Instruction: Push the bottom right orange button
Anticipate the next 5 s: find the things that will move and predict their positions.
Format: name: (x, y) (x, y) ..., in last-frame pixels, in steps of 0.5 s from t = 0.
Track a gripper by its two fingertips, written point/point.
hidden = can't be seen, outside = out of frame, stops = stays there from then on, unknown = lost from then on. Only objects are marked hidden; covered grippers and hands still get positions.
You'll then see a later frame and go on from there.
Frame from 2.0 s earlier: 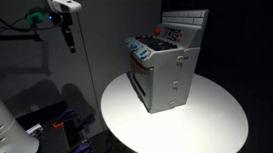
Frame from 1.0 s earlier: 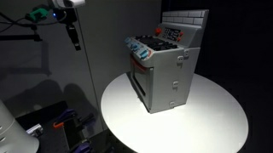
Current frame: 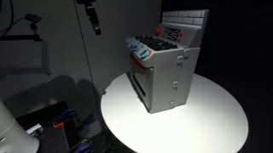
gripper: (99, 35)/(97, 30) (116, 24)/(113, 22) (133, 23)/(129, 22) (134, 25)/(130, 24) (134, 25)/(130, 24) (137, 23)/(133, 22) (150, 20)/(145, 19) (163, 23)/(157, 21) (173, 29)/(167, 27) (178, 32)/(171, 29) (180, 33)/(173, 30)

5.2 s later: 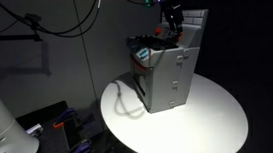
gripper: (180, 32)/(173, 30) (180, 35)/(173, 32) (181, 38)/(174, 35) (180, 41)/(174, 37) (181, 42)/(175, 38) (183, 42)/(176, 38) stops

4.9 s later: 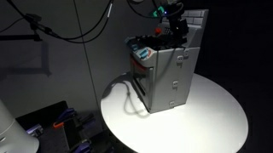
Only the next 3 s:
gripper: (184, 43)/(177, 39) (185, 43)/(178, 39) (182, 43)/(175, 39) (170, 37)/(165, 33) (156, 25)/(148, 23) (145, 5)/(136, 6) outside

